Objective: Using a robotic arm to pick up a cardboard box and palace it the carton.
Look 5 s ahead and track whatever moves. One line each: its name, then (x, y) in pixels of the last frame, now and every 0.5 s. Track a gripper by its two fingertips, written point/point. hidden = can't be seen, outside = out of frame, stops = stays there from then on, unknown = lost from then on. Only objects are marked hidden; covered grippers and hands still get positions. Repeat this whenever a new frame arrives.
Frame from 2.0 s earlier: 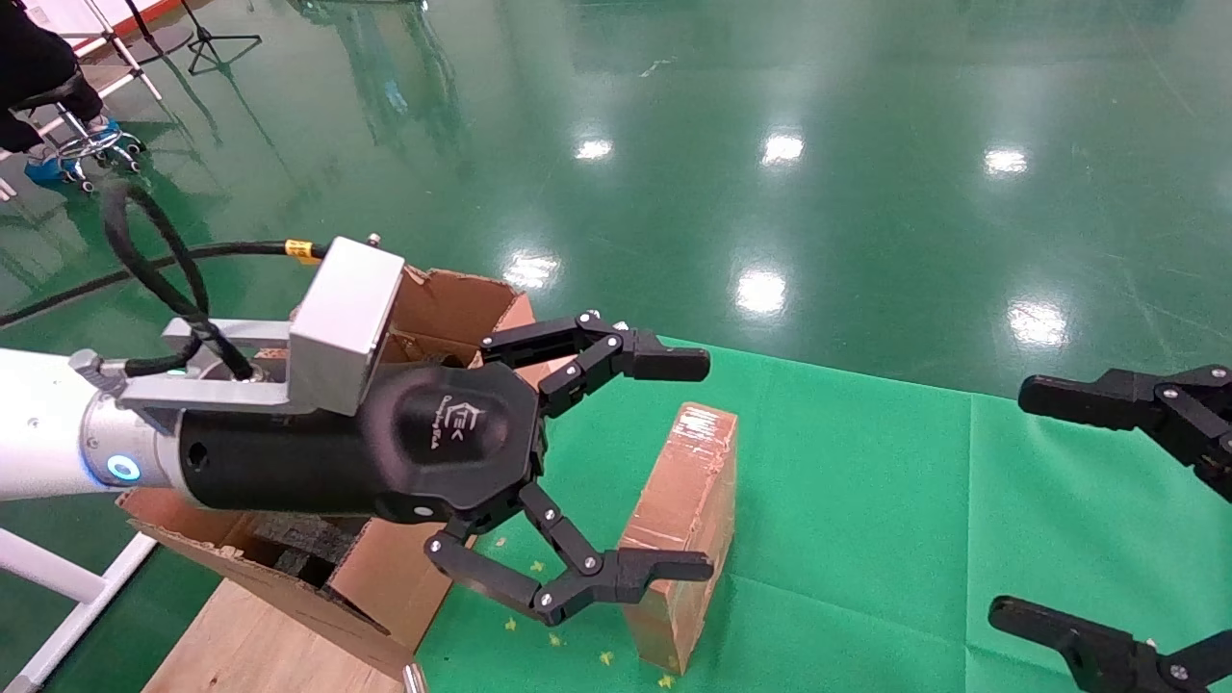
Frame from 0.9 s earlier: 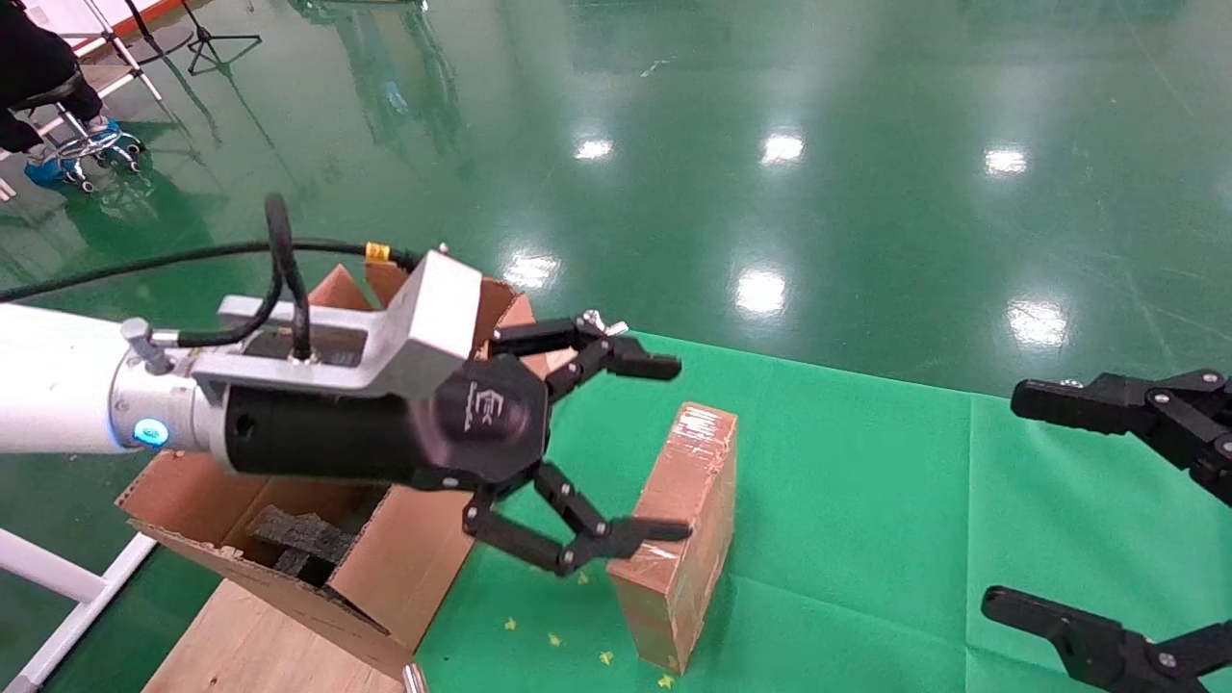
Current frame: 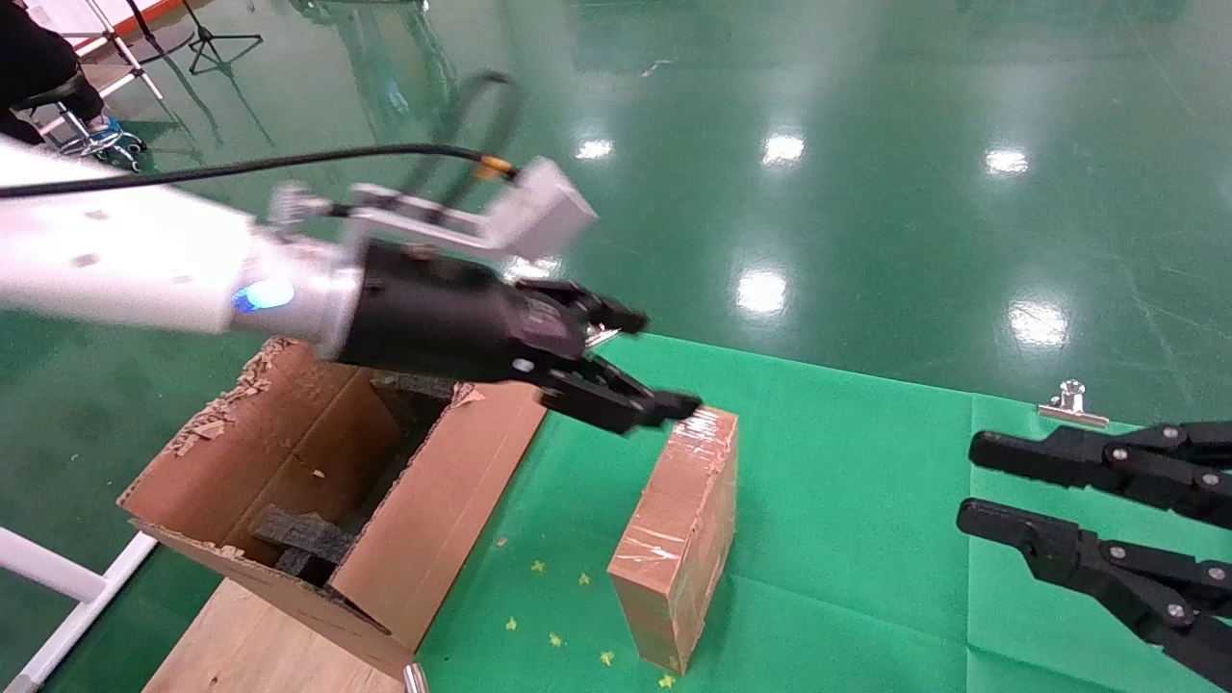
small taped cardboard box: (678, 535) (678, 535) (681, 535) (684, 535) (684, 533) (682, 529) (652, 513) (515, 450) (377, 388) (295, 361) (297, 389)
robot's left gripper: (702, 432)/(668, 354) (727, 494)/(676, 428) (738, 498)/(680, 440) (765, 498)/(710, 434) (768, 500)/(714, 435) (766, 495)/(720, 442) (740, 452)/(715, 424) (563, 181)/(544, 167) (359, 226)/(341, 216) (298, 327)/(281, 319) (293, 373)/(277, 364)
robot's right gripper: (1177, 617)/(1186, 527) (1172, 579)/(1174, 557) (1172, 574)/(1173, 562) (1172, 573)/(1173, 562) (1172, 583)/(1176, 552) (1183, 634)/(1195, 515) outside outside stops

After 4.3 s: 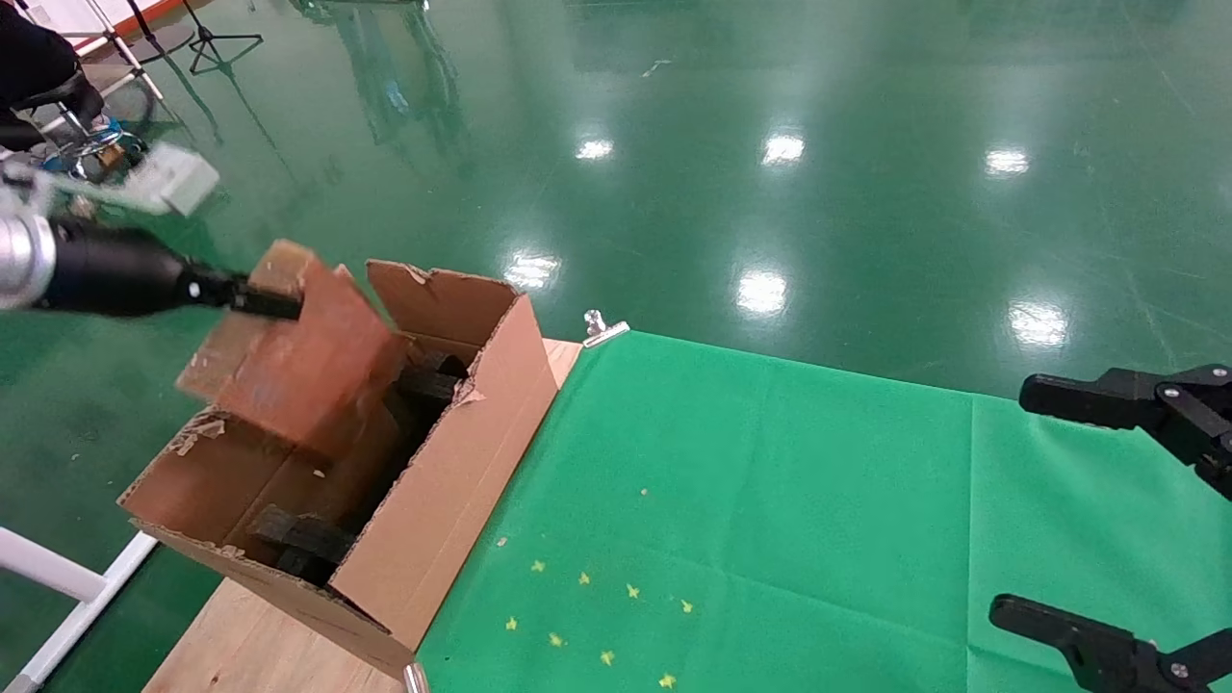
small taped cardboard box: (295, 350) (296, 378) (298, 406) (300, 433) (333, 453) (365, 473) (372, 477) (372, 477) (372, 477) hidden hidden
robot's left gripper: (316, 295)/(299, 286) (288, 358)/(272, 349) (303, 386)/(287, 379) (307, 388)/(289, 378) (325, 379)/(291, 362) (396, 321)/(352, 294) (441, 309)/(399, 276) (526, 310)/(491, 265) (603, 339)/(575, 271) (666, 427)/(651, 313) (689, 573)/(694, 389)

